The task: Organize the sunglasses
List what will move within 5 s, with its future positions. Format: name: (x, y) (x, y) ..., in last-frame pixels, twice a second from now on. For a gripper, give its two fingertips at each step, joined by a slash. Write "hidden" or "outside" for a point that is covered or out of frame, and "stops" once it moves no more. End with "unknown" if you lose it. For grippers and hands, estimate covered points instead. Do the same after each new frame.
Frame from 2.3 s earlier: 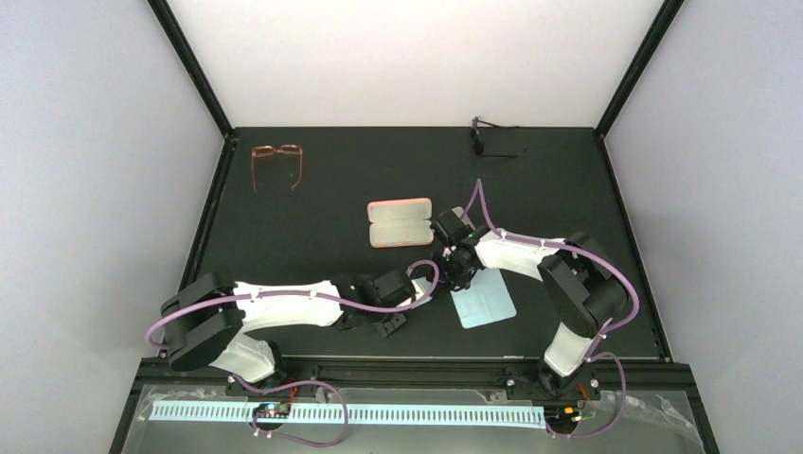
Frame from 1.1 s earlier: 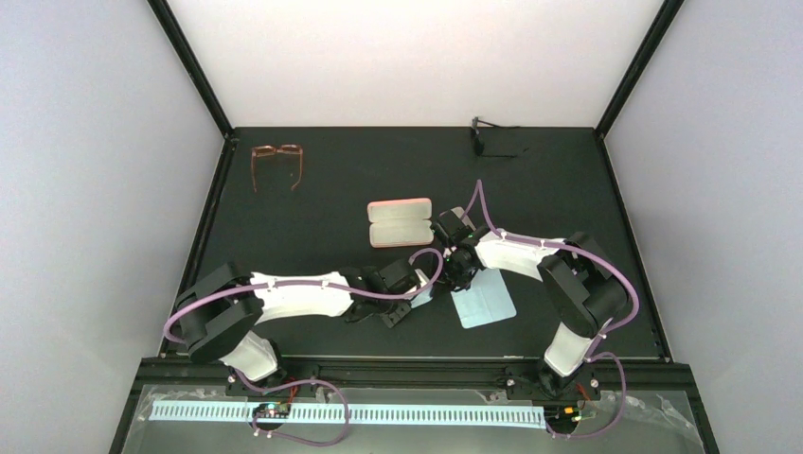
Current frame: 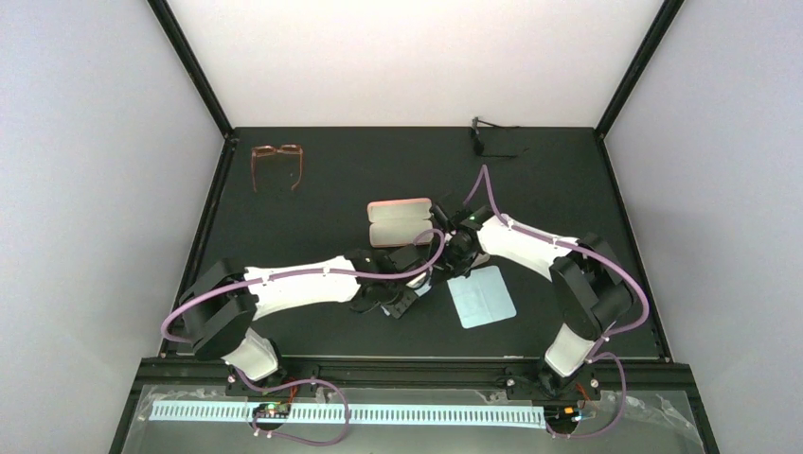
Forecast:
light blue cleaning cloth: (405, 293) (409, 288) (412, 283) (411, 275) (408, 261) (405, 251) (403, 245) (404, 242) (404, 238) stops
robot's left gripper: (403, 299)/(403, 299) (408, 293)/(408, 293) (403, 281)/(403, 281) (397, 261)/(397, 261) (397, 240)/(397, 240) (392, 233)/(392, 233) (389, 225)/(389, 225) (388, 224)/(388, 224) (387, 220)/(387, 220) stops
robot's right gripper: (432, 274)/(432, 274) (438, 270)/(438, 270) (440, 259)/(440, 259) (427, 253)/(427, 253) (427, 244)/(427, 244) (430, 233)/(430, 233) (427, 225)/(427, 225) (431, 224)/(431, 224) (428, 220)/(428, 220) stops

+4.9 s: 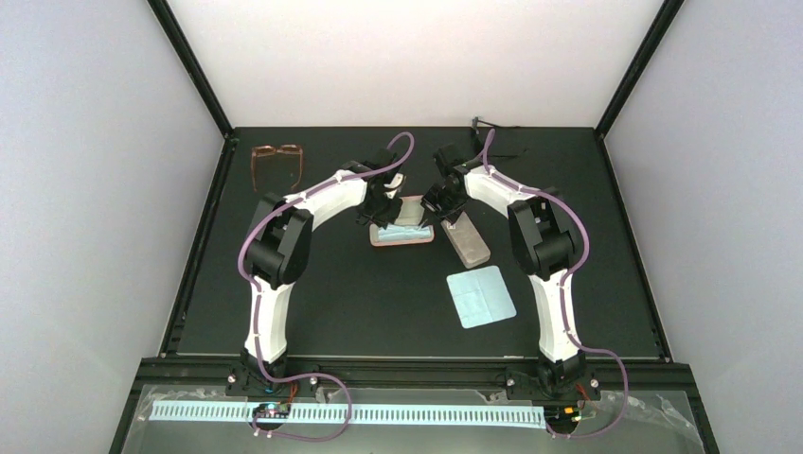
robot's left gripper: (386, 217)/(388, 218) (375, 206)/(386, 209) (328, 216)/(365, 224) (297, 250)/(337, 255) (297, 249)/(337, 255) (297, 252)/(336, 258) (295, 254)/(334, 260) stops
robot's right gripper: (427, 218)/(428, 219) (434, 209)/(438, 213) (452, 192)/(468, 204) (492, 165)/(506, 185) (499, 146)/(503, 163) (500, 147)/(499, 161) (498, 147)/(497, 158) (484, 151)/(483, 157) (483, 157)/(482, 158) (478, 153)/(479, 158) (476, 126)/(484, 141)

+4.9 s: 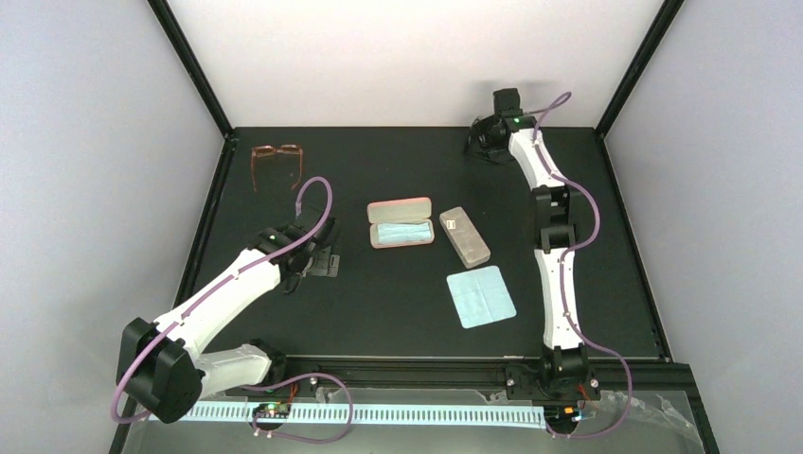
black sunglasses: (483, 142) (482, 142) (482, 142) (480, 144) (478, 147) (471, 148) (443, 170) (416, 192) (400, 208) (393, 219) (394, 218)
robot's left gripper: (291, 253)/(330, 260) (290, 253)/(329, 260) (287, 254)/(326, 259) (283, 254)/(323, 258) (281, 253)/(321, 257) (283, 250)/(324, 254) (291, 242)/(330, 246) (322, 185)/(354, 184) (346, 186)/(370, 177) (353, 188)/(377, 177) (371, 191)/(387, 185)
robot's right gripper: (477, 134)/(482, 148) (476, 123)/(484, 134) (476, 136)/(481, 144) (474, 138)/(475, 139) (473, 139)/(473, 139) (470, 121)/(470, 121) (454, 125)/(454, 125) (418, 196)/(418, 196) (400, 229)/(400, 229) stops

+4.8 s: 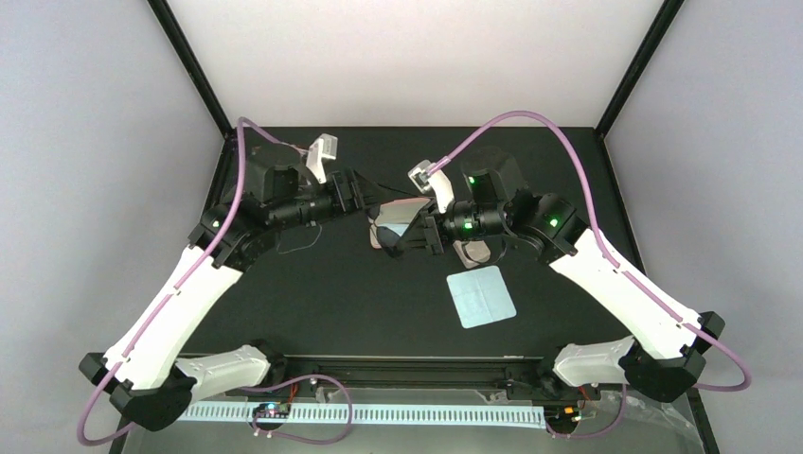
black sunglasses: (394, 219) (395, 217) (400, 228) (403, 234) (402, 235) (400, 233) (398, 224) (395, 211) (395, 208) (393, 213) (394, 216)
robot's left gripper: (365, 192)/(386, 183) (370, 188)/(385, 182) (372, 194)/(387, 189) (385, 204)/(399, 204) (386, 201)/(400, 201) (391, 197)/(404, 197) (383, 191)/(397, 190) (366, 176)/(381, 172) (371, 173)/(385, 168) (380, 177)/(392, 174) (391, 177)/(404, 174)
robot's right gripper: (395, 230)/(395, 230) (394, 229)/(404, 221) (427, 188)/(457, 179) (420, 178)/(440, 176) (401, 205)/(415, 204) (394, 210)/(408, 210) (438, 193)/(457, 194) (454, 231)/(467, 232) (429, 216)/(441, 217) (404, 203)/(415, 204) (404, 205)/(416, 205)

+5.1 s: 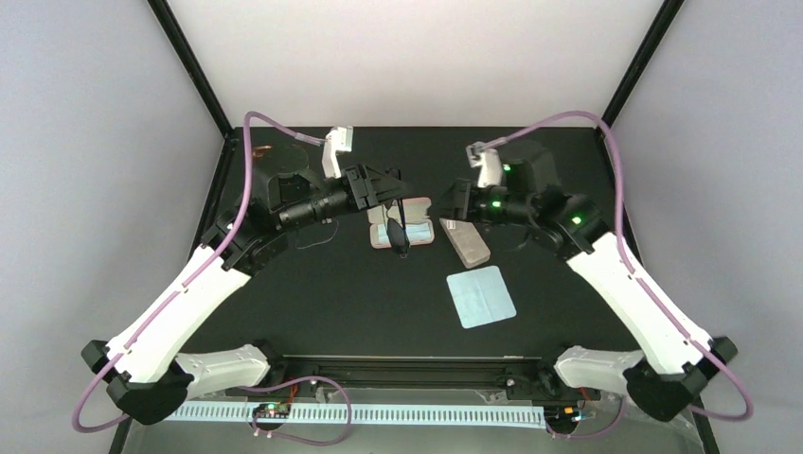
black sunglasses: (395, 216) (400, 209) (414, 200) (419, 203) (419, 206) (420, 207) (425, 205) (426, 230) (413, 241) (395, 229) (396, 228)
robot's left gripper: (391, 177)/(403, 174) (399, 167)/(408, 165) (416, 154)/(421, 153) (423, 158)/(428, 157) (425, 159)/(430, 158) (420, 158)/(427, 157) (355, 165)/(379, 164) (293, 235)/(330, 236) (293, 258)/(332, 262) stops
robot's right gripper: (429, 199)/(440, 200) (437, 203)/(443, 201) (434, 187)/(434, 187) (429, 173)/(428, 174) (426, 177)/(426, 178) (427, 181)/(427, 181) (435, 184)/(435, 184) (444, 220)/(444, 220) (427, 238)/(427, 238) (414, 226)/(414, 226) (412, 226)/(412, 226)

